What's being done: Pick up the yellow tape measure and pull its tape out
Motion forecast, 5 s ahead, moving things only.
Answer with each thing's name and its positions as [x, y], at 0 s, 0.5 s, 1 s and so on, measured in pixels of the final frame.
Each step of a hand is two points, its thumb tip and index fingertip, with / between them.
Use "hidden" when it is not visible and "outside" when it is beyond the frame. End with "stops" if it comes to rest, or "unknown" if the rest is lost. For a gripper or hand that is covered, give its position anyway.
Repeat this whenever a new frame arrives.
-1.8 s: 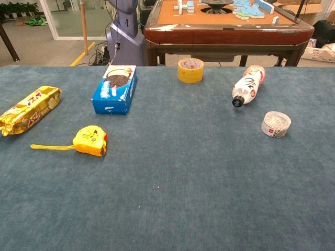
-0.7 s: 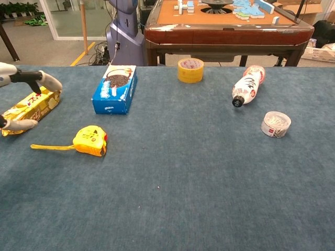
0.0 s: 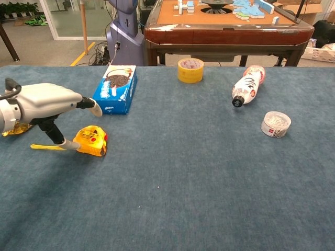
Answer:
yellow tape measure: [90, 141] [90, 141] [91, 141] [93, 138] [94, 131] [94, 106] [101, 83] [112, 74] [116, 71] [122, 69] [123, 70]
left robot hand: [80, 146]/[100, 115] [86, 150]/[103, 121] [88, 152]/[100, 129] [92, 148]/[99, 126] [94, 140]/[98, 118] [93, 112]/[99, 91] [102, 88]/[104, 68] [114, 78]/[112, 59] [118, 74]/[114, 56] [125, 72]/[122, 53] [127, 74]/[124, 54]
right robot hand: outside outside outside outside outside outside [216, 62]/[210, 0] [163, 68]/[161, 0] [140, 67]/[137, 2] [132, 66]/[130, 6] [130, 65]/[129, 5]

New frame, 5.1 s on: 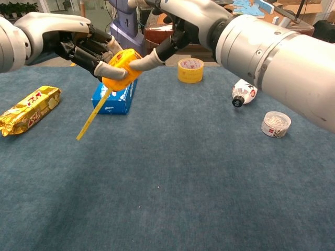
yellow tape measure: [122, 70] [122, 72] [123, 74] [122, 77] [117, 81] [116, 84] [116, 84] [115, 85] [114, 89] [107, 98] [96, 106]
left robot hand: [127, 74]/[124, 54] [126, 76]/[122, 56] [124, 79]/[120, 59] [120, 83]/[117, 63] [115, 88]/[112, 68] [115, 90]/[111, 70] [115, 90]/[111, 70] [114, 91]/[111, 71] [112, 95]/[110, 75] [105, 104]/[105, 84] [92, 111]/[95, 93]
right robot hand: [129, 65]/[129, 5] [132, 64]/[133, 4] [138, 54]/[139, 2] [144, 43]/[147, 0] [148, 40]/[154, 1] [150, 39]/[151, 21] [149, 40]/[154, 33] [149, 39]/[156, 36] [150, 36]/[158, 35] [158, 30]/[166, 28] [186, 8]/[194, 5]

